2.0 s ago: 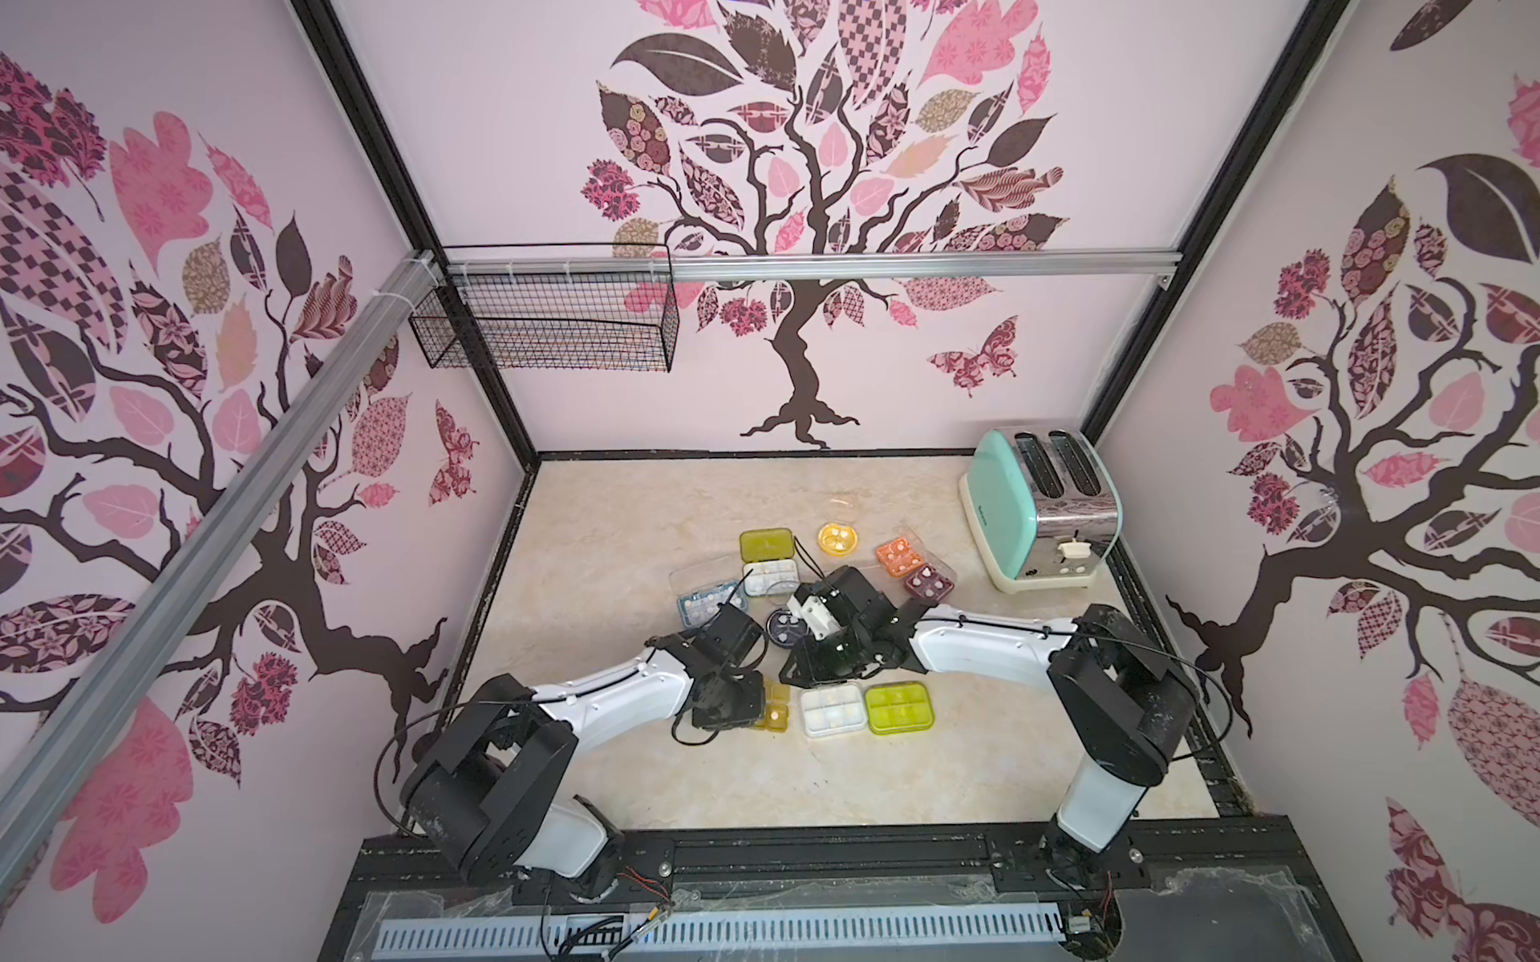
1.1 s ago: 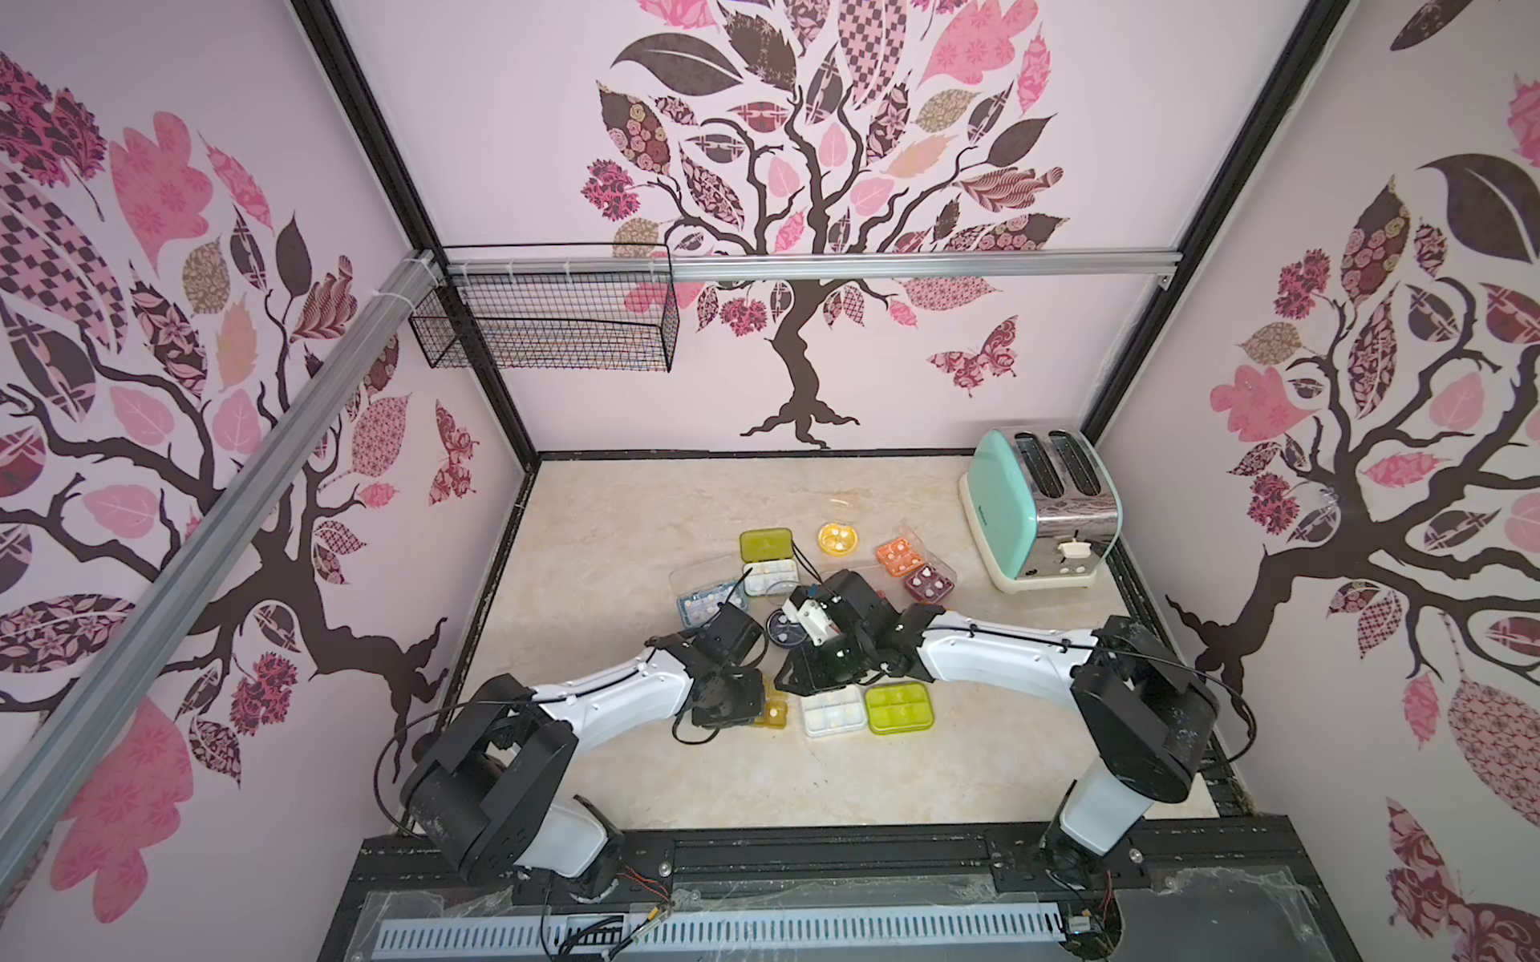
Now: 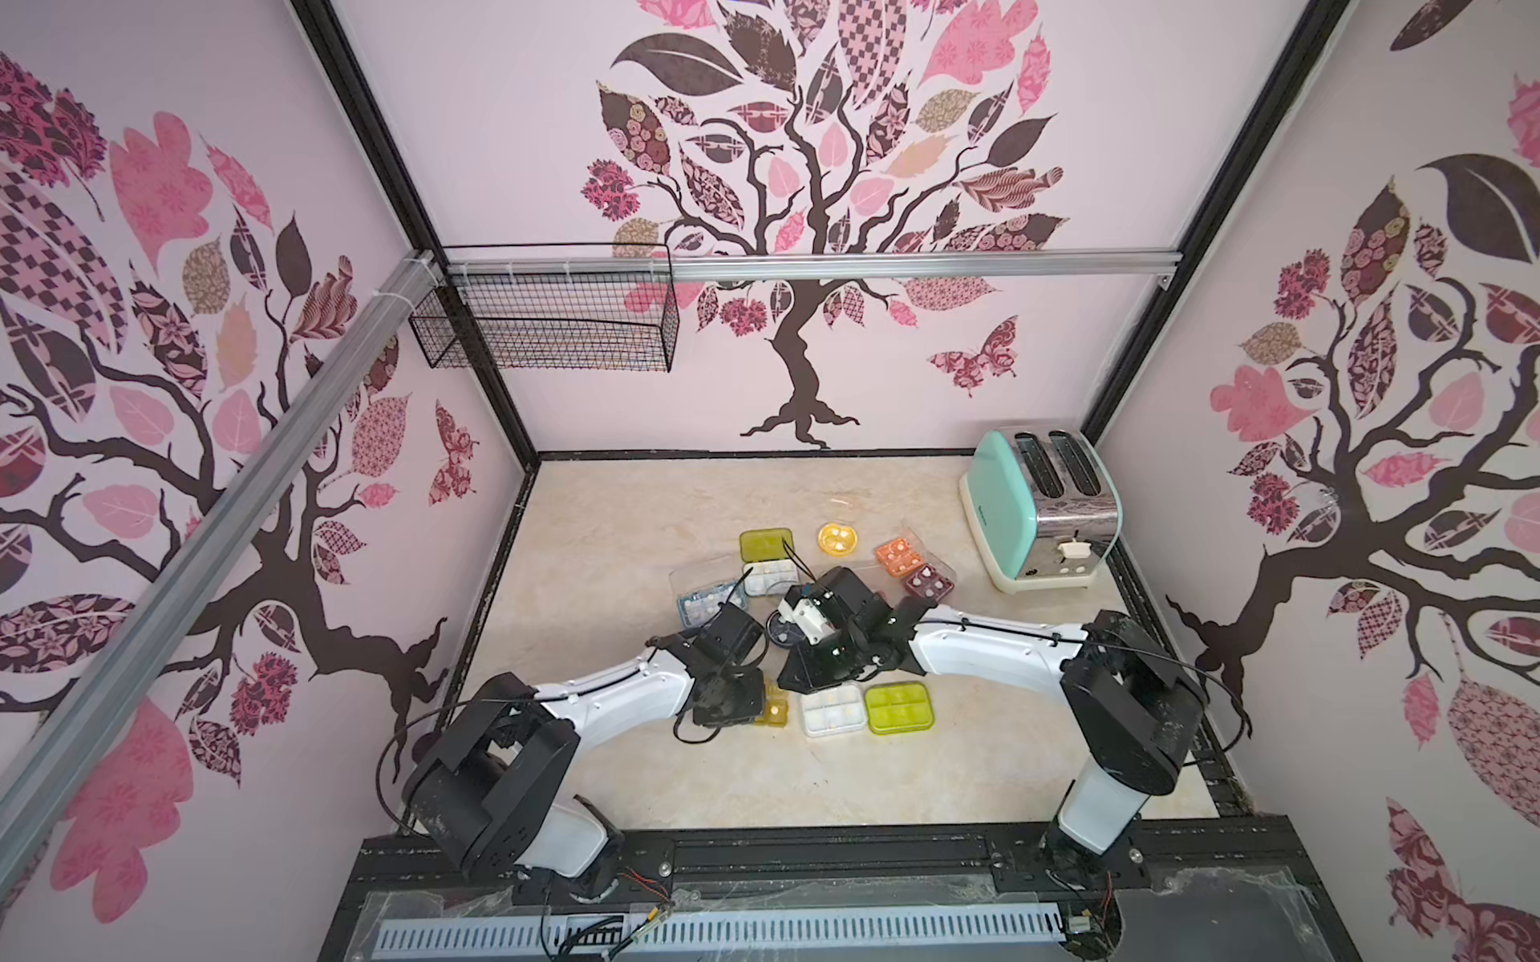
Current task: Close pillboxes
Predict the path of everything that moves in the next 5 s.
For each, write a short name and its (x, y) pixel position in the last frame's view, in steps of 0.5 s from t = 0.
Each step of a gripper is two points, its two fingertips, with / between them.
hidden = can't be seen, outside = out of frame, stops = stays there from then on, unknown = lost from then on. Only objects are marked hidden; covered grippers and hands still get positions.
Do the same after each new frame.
robot's left gripper: (749, 714)/(756, 712) (748, 712)/(755, 711) (749, 708)/(756, 707) (751, 707)/(758, 706) (752, 707)/(758, 705) (752, 706)/(759, 705) (746, 702)/(760, 700) (728, 666)/(746, 661) (736, 657)/(751, 653) (739, 673)/(750, 670) (746, 698)/(761, 693)

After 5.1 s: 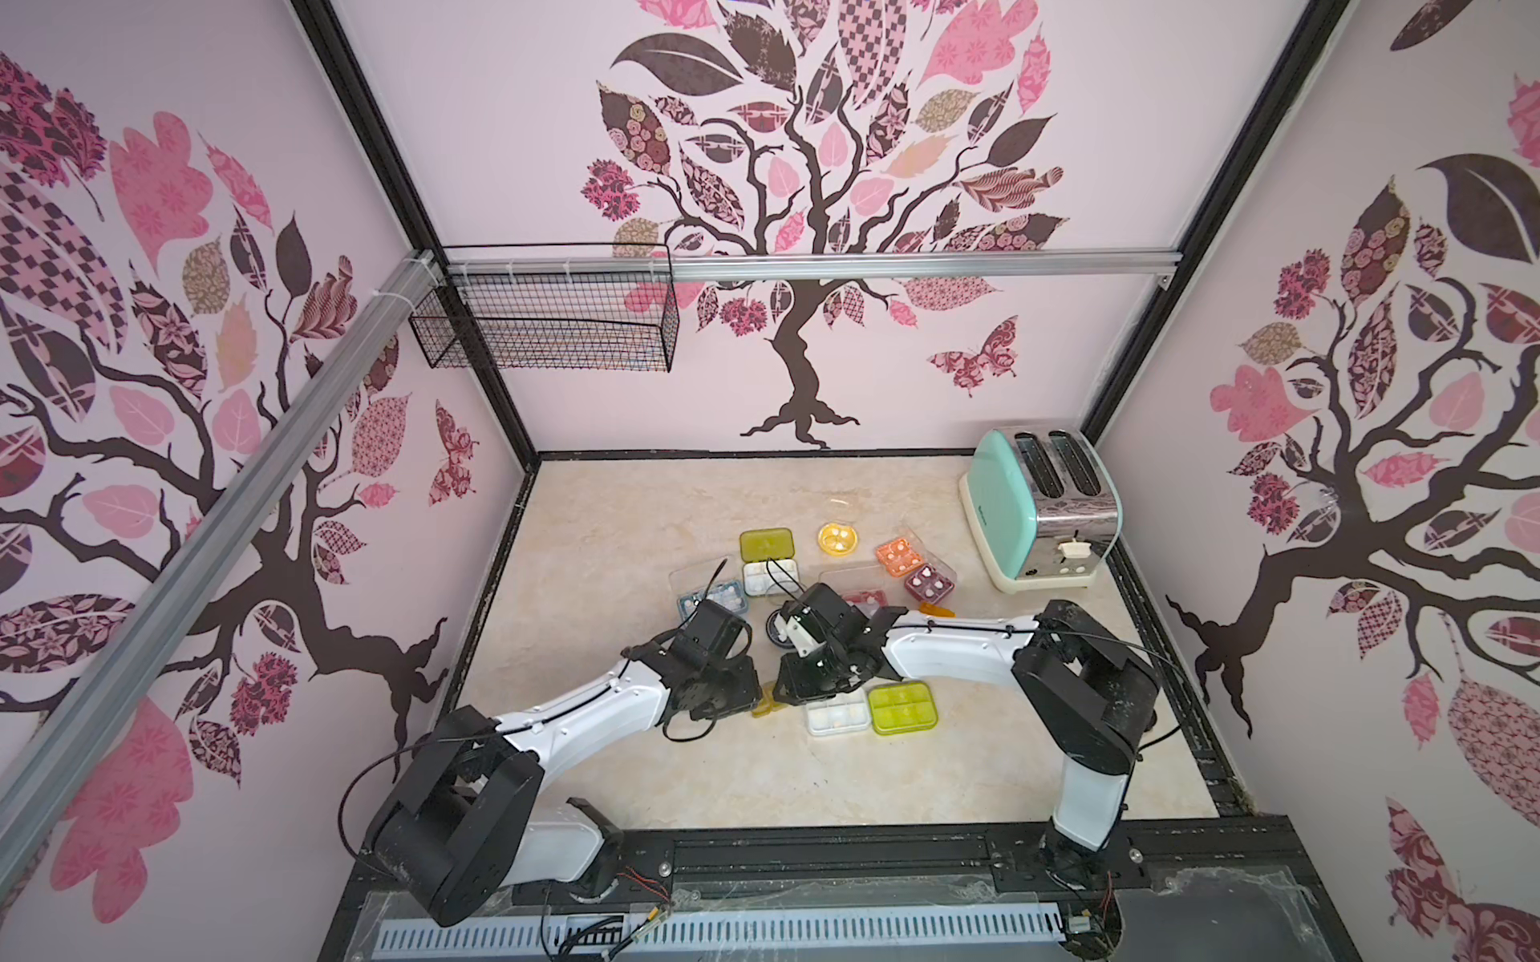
robot's left gripper: (746, 700)/(762, 696) (748, 713)/(763, 709) (753, 712)/(765, 708) (760, 708)/(770, 705) (775, 718)/(787, 714) (744, 681)/(762, 676) (738, 691)/(757, 687) (756, 706)/(773, 702) (750, 710)/(767, 705) (755, 709)/(771, 705) (763, 709)/(776, 705)
robot's right gripper: (772, 695)/(783, 692) (770, 693)/(782, 691) (772, 691)/(783, 689) (775, 680)/(786, 678) (765, 666)/(775, 664) (765, 692)/(788, 687) (777, 693)/(800, 689) (776, 715)/(794, 713) stops

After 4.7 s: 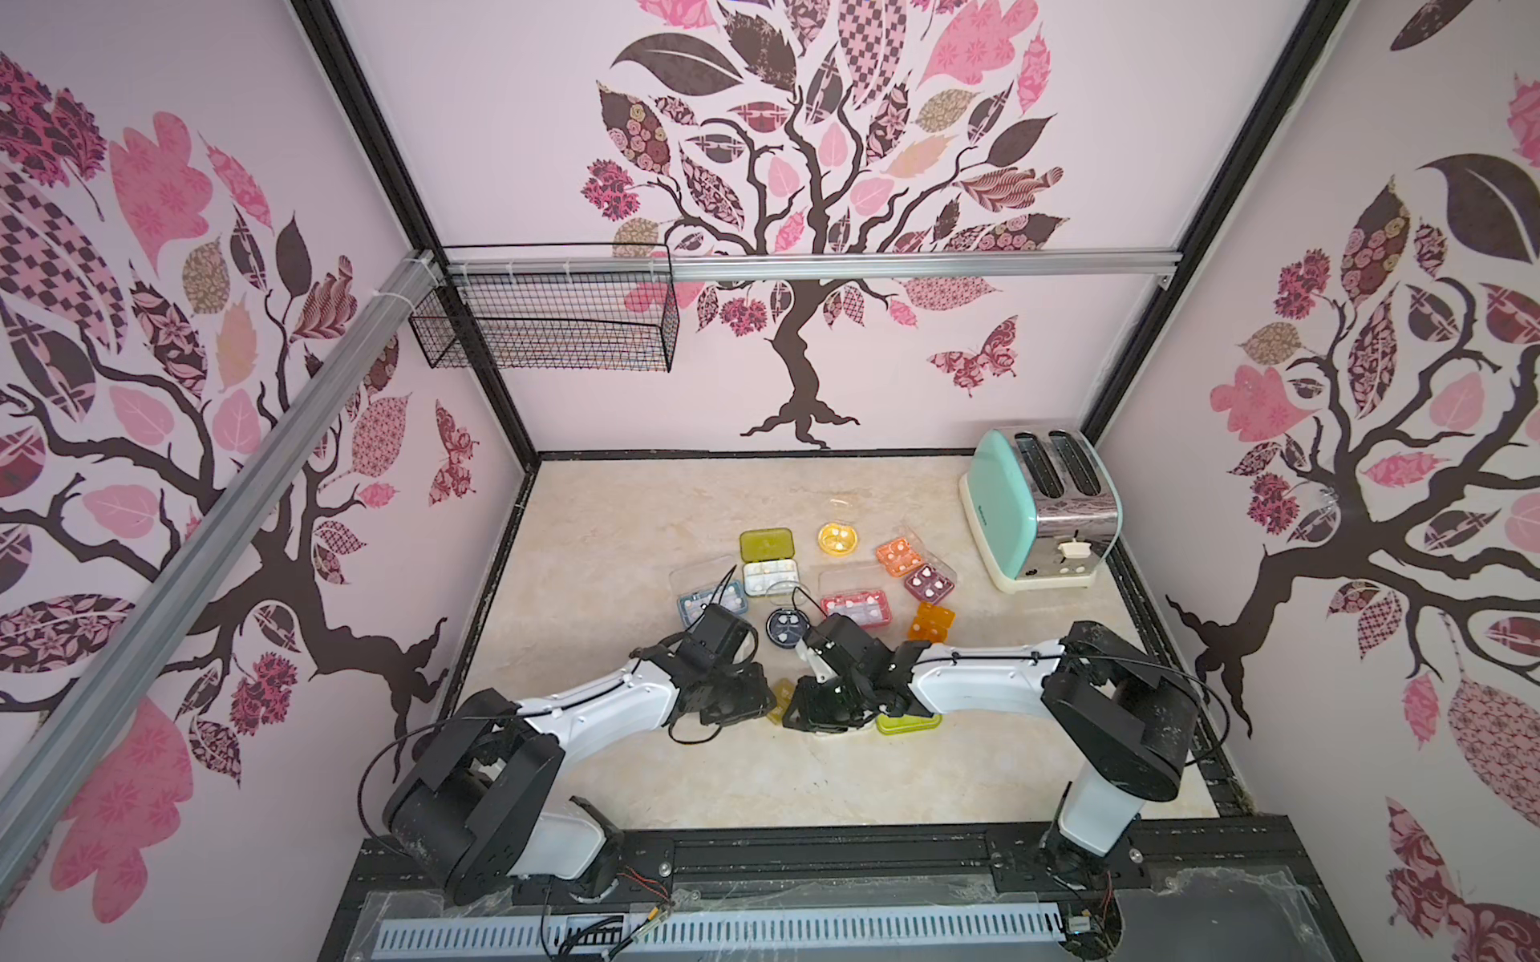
small bright orange pillbox: (931, 625) (931, 625) (931, 625) hidden hidden (931, 625) (931, 625) (931, 625) (931, 625) (929, 620) (893, 630)
robot's left gripper: (759, 709)/(775, 705) (764, 709)/(776, 706) (767, 709)/(778, 706) (761, 707)/(777, 703) (777, 655)/(799, 656) (851, 612)/(867, 613) (892, 616)/(907, 617) (908, 620)/(920, 621) (905, 627)/(916, 628) (909, 626)/(911, 626) (872, 634)/(873, 634)
robot's right gripper: (780, 722)/(793, 722) (777, 720)/(793, 720) (776, 719)/(787, 719) (778, 708)/(800, 706) (868, 639)/(895, 641) (942, 636)/(962, 644) (953, 635)/(976, 647) (958, 630)/(982, 643) (954, 628)/(978, 640) (953, 629)/(977, 641) (945, 634)/(967, 646)

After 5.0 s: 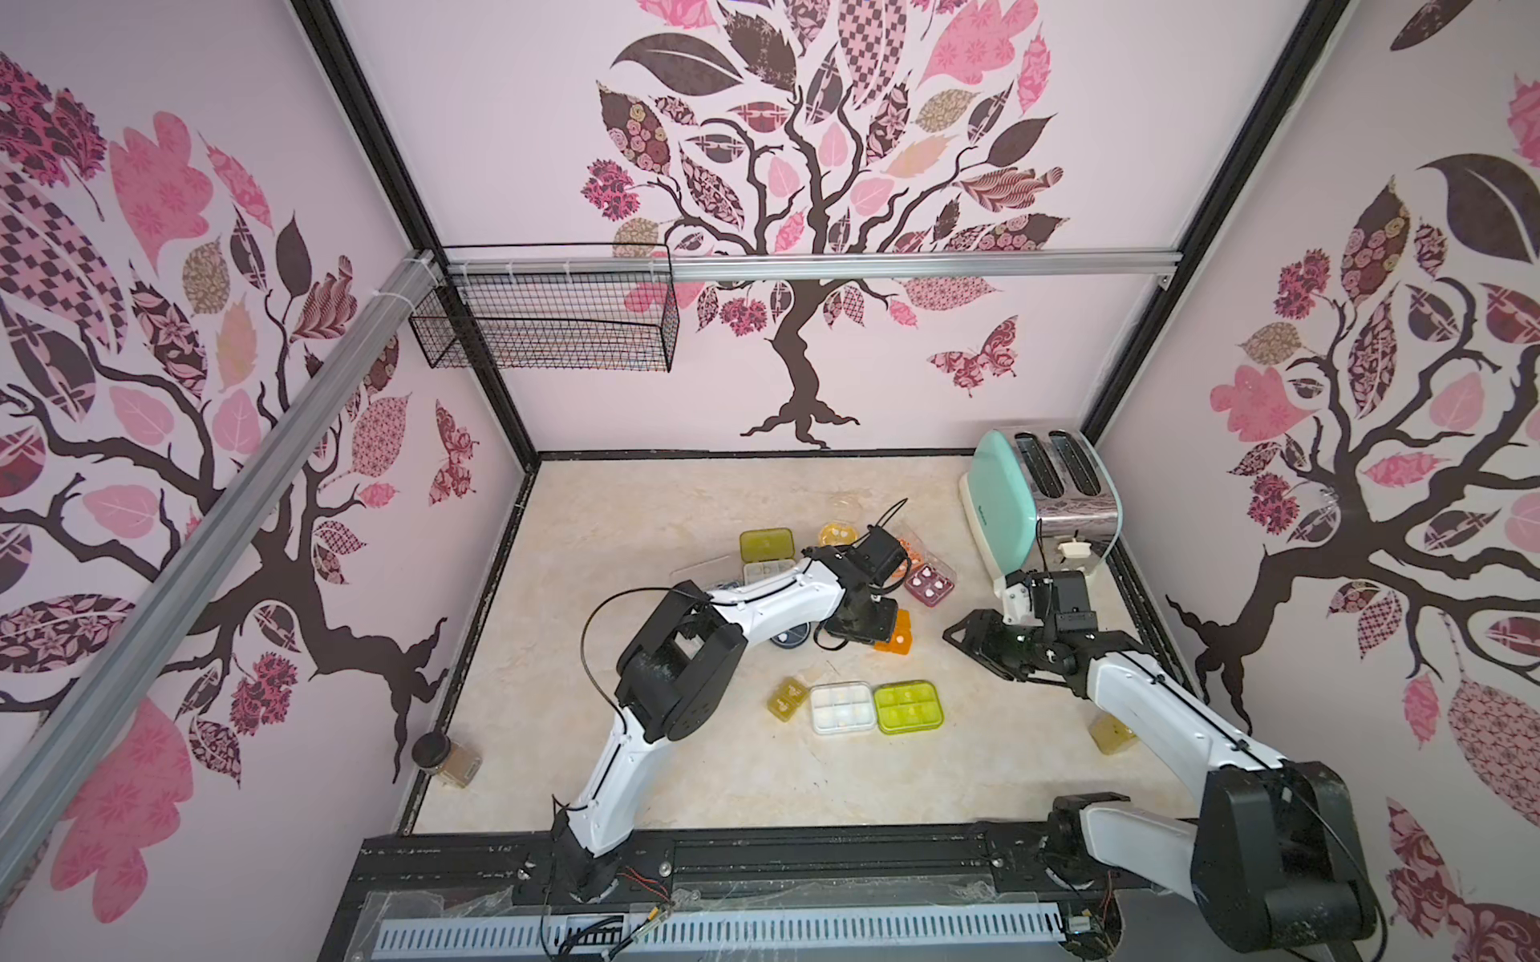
robot's left gripper: (872, 634)/(873, 634) (850, 640)/(851, 640) (845, 645)/(856, 647) (840, 655)/(851, 657) (844, 667)/(855, 668) stops
robot's right gripper: (945, 634)/(967, 646) (922, 642)/(939, 651) (910, 622)/(923, 629) (899, 613)/(912, 618) (890, 614)/(903, 619) (890, 616)/(902, 621) (890, 615)/(903, 619) (887, 615)/(902, 620) (885, 620)/(899, 624) (880, 637)/(894, 641) (877, 644)/(890, 648)

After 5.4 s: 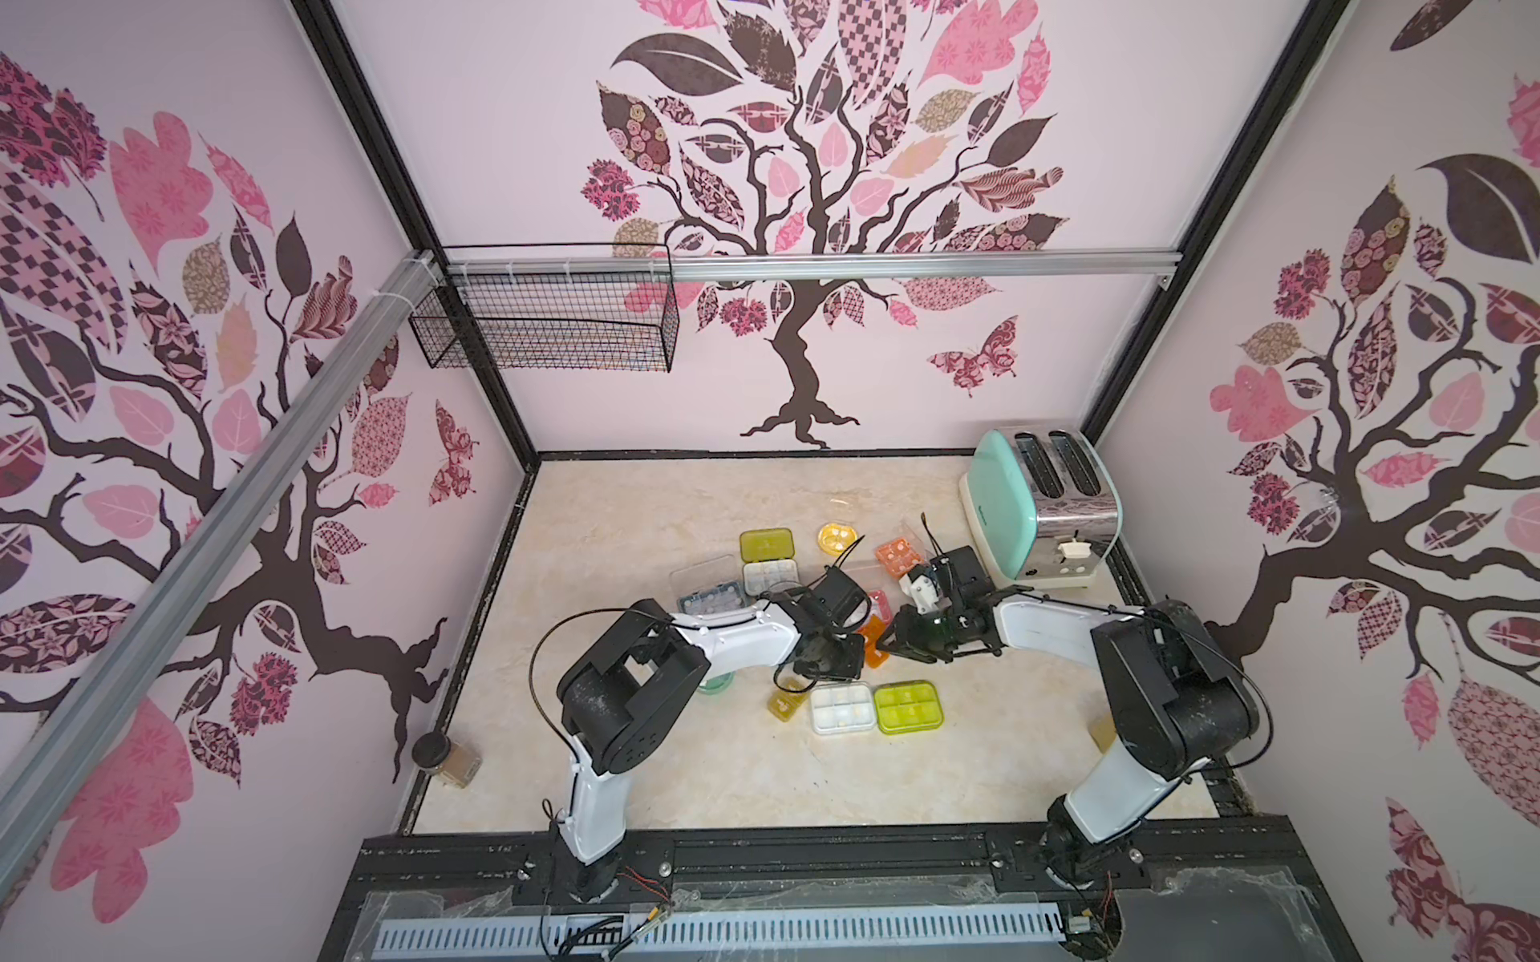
robot's left gripper: (847, 671)/(856, 672) (858, 661)/(870, 661) (864, 664)/(874, 663) (867, 673)/(874, 672) (861, 647)/(871, 647) (843, 632)/(853, 630) (834, 645)/(842, 645) (831, 648)/(841, 648) (840, 648)/(850, 648) stops

